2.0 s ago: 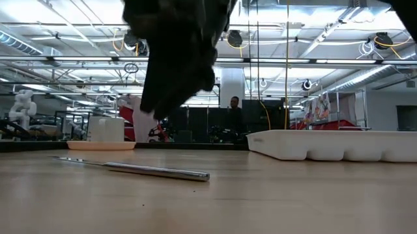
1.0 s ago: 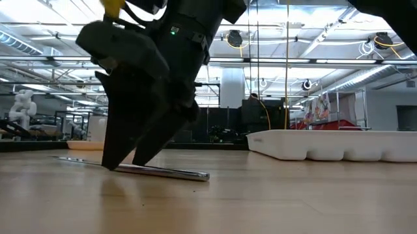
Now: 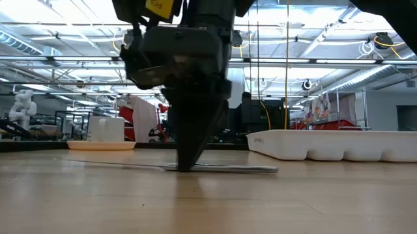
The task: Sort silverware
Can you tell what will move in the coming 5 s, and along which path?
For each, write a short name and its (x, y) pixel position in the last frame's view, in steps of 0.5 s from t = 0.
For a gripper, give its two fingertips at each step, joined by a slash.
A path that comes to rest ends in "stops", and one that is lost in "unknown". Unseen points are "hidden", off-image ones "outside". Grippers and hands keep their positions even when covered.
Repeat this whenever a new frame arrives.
silver table knife: (171, 166) (226, 155) (238, 115) (235, 78) (247, 82) (271, 75) (309, 89) (312, 115) hidden hidden hidden
robot's right gripper: (208, 190)/(208, 190) (245, 156)/(245, 156) (247, 114)/(247, 114) (241, 76)/(241, 76) (246, 86)/(246, 86) (263, 80)/(263, 80) (307, 85)/(307, 85) (310, 119)/(310, 119) (305, 134)/(305, 134) (299, 136)/(299, 136) (299, 137)/(299, 137)

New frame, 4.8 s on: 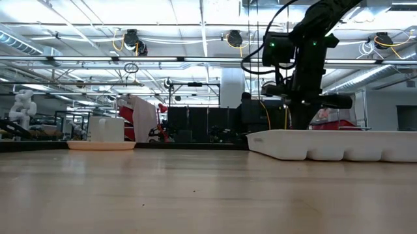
robot's left gripper: outside outside outside outside outside outside outside outside outside (78, 37)/(78, 36) (44, 25)/(44, 24)
robot's right gripper: (298, 136)/(298, 136) (304, 147)/(304, 147) (302, 148)/(309, 149) (297, 139)/(311, 142) (295, 75)/(300, 84) outside outside outside outside outside outside/(365, 2)

